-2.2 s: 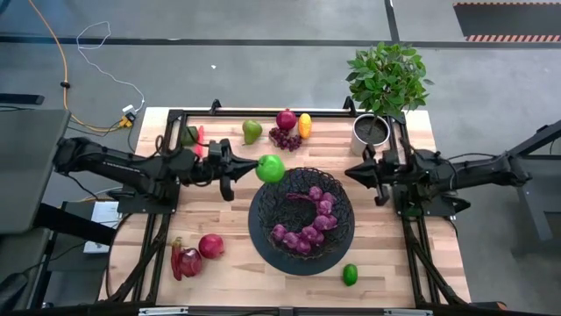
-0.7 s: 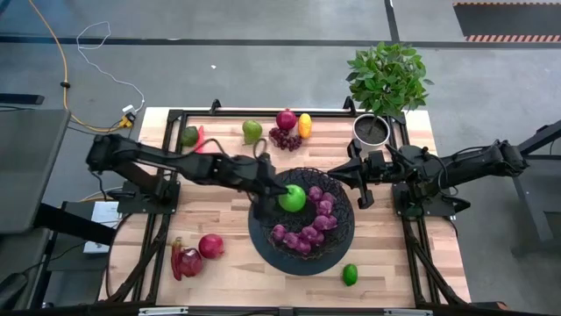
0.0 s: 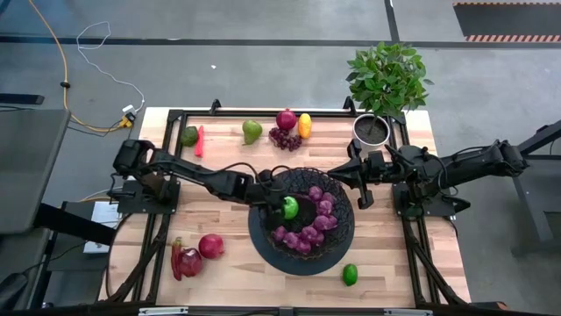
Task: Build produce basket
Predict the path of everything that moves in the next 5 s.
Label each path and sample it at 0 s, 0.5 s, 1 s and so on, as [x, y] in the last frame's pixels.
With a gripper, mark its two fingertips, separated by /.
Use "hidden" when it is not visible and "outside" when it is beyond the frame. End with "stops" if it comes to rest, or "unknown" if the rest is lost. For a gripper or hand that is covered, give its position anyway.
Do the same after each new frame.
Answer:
robot's left gripper: [285, 203]/[285, 203] [283, 202]/[284, 203] [281, 200]/[283, 206] [279, 187]/[283, 200] [254, 186]/[255, 207] [241, 213]/[233, 237] [247, 198]/[249, 223] [233, 164]/[236, 169] [234, 169]/[234, 170] [231, 166]/[231, 166] [230, 167]/[230, 167]
robot's right gripper: [327, 173]/[327, 173] [327, 173]/[327, 173] [327, 173]/[327, 173] [326, 174]/[326, 174] [326, 175]/[326, 175] [326, 175]/[326, 175] [326, 177]/[326, 177] [327, 179]/[327, 179] [327, 179]/[327, 179] [328, 177]/[328, 177] [299, 157]/[299, 157]

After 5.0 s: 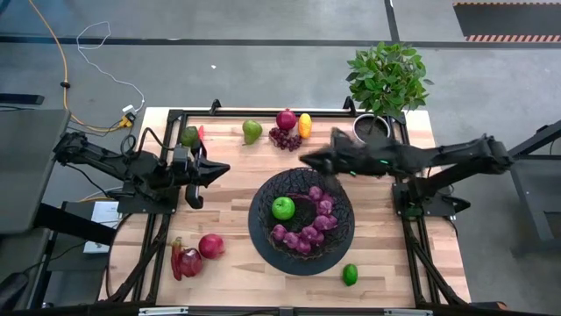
orange mango: [304, 126] hidden [304, 126] [304, 126] [304, 126] [304, 126] [304, 126] [304, 126] [304, 120] [304, 143] [307, 163]
robot's right gripper: [299, 157]/[299, 157] [280, 132]/[283, 129] [283, 129]/[297, 124] [297, 127]/[312, 124] [300, 131]/[315, 128] [298, 126]/[313, 125] [296, 128]/[311, 127] [300, 130]/[311, 130] [299, 126]/[308, 124] [289, 142]/[296, 134] [310, 178]/[314, 168]

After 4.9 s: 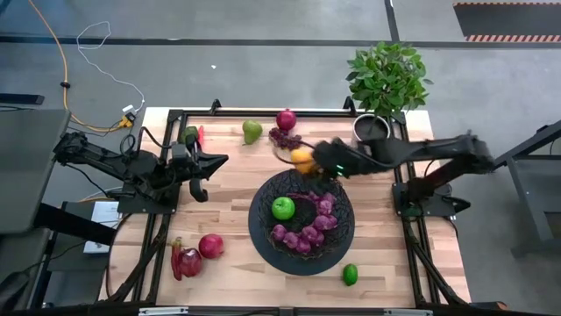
orange mango: [303, 161] [311, 171] [312, 173] [307, 176] [300, 182] [296, 185] stops
robot's left gripper: [228, 157]/[228, 157] [230, 163]/[230, 163] stops
robot's right gripper: [306, 174]/[311, 164] [313, 185]/[312, 173] [312, 184]/[311, 172] [307, 172]/[309, 160] [310, 191]/[307, 179] [303, 187]/[300, 176] [304, 192]/[299, 180] [307, 193]/[299, 175] [318, 196]/[318, 177] [322, 164]/[321, 152] [319, 173]/[320, 151]

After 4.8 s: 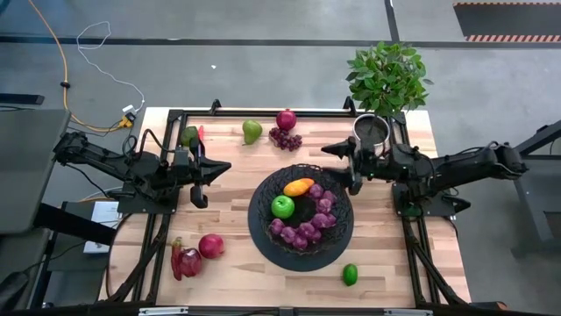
robot's left gripper: [231, 165]/[231, 165] [231, 165]/[231, 165] [231, 165]/[231, 165] [231, 161]/[232, 170] [229, 151]/[232, 173] [230, 176]/[229, 199] [211, 223]/[206, 245] [214, 230]/[209, 251] [217, 234]/[211, 256] [225, 239]/[219, 260] [226, 246]/[221, 265]
robot's right gripper: [322, 168]/[321, 150] [318, 174]/[319, 156] [318, 170]/[318, 169] stops

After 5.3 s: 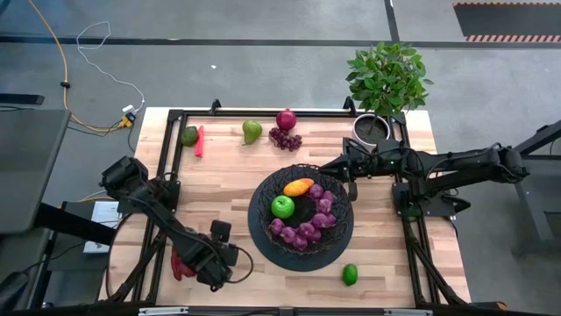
robot's left gripper: [226, 243]/[222, 260] [225, 246]/[222, 256] [225, 247]/[222, 255] [222, 245]/[219, 253] [219, 249]/[218, 252] [216, 248]/[216, 250] [218, 245]/[218, 245] [217, 241]/[216, 244] [214, 243]/[207, 259] [211, 244]/[205, 256] [212, 245]/[207, 254]

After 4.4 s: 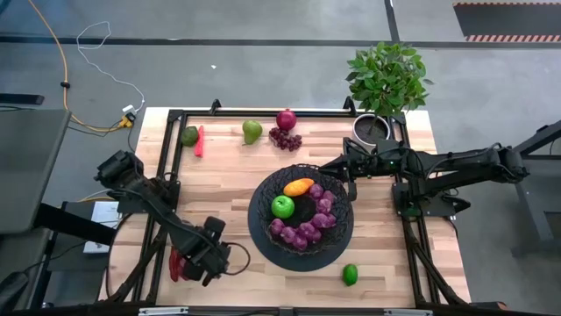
red pomegranate: hidden hidden [198, 238] [198, 237] [202, 231] [219, 206] [236, 184] [256, 171] [273, 178] [290, 189] [303, 200]
robot's left gripper: [212, 244]/[205, 257] [212, 245]/[207, 255] [212, 244]/[206, 253] [209, 243]/[206, 248] [209, 244]/[209, 244] [220, 237]/[220, 237] [240, 166]/[240, 166] [257, 161]/[257, 161] [258, 160]/[258, 160] [270, 165]/[270, 165] [307, 193]/[307, 193]

